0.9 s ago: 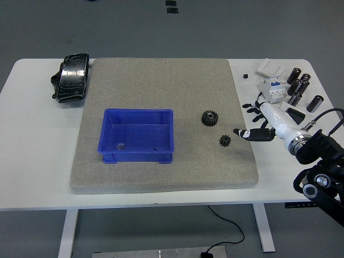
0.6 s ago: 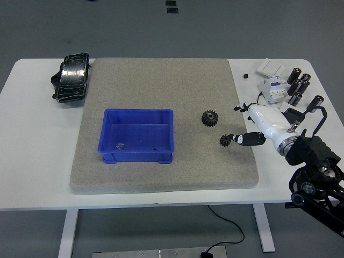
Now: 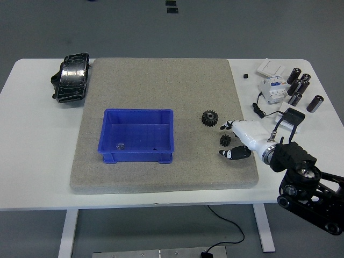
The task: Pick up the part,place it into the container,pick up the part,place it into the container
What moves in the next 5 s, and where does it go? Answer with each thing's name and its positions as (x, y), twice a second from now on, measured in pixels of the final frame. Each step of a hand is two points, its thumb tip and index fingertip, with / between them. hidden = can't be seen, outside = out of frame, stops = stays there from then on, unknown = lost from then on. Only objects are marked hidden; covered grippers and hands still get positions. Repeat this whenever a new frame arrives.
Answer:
small black gear: (225, 141) (225, 141) (226, 141) (224, 139) (203, 120) (164, 105) (161, 123) (166, 129) stops
white and black robot hand: (220, 152)/(221, 128) (219, 154)/(220, 135) (224, 147)/(221, 136) (224, 144)/(219, 134) (203, 126)/(197, 116) (164, 112)/(158, 101) (152, 120)/(146, 102) (172, 102)/(170, 83) (194, 117)/(194, 88) (204, 129)/(204, 96) (205, 130)/(206, 104)

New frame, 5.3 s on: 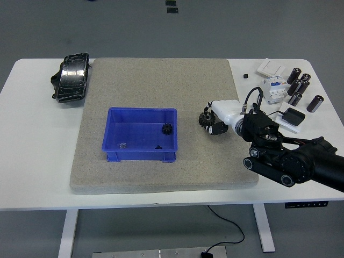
large black gear: (207, 120) (205, 117) (186, 102) (147, 121) (127, 150) stops
blue plastic bin: (140, 134) (140, 134) (140, 134) (140, 136) (139, 142) stops
white and black robot hand: (206, 127)/(205, 111) (204, 125)/(204, 109) (186, 109)/(184, 90) (154, 119)/(148, 91) (157, 109)/(155, 80) (195, 88)/(199, 63) (231, 93)/(237, 77) (251, 93)/(252, 88) (268, 83)/(261, 89) (271, 82)/(264, 88) (276, 79)/(269, 84)

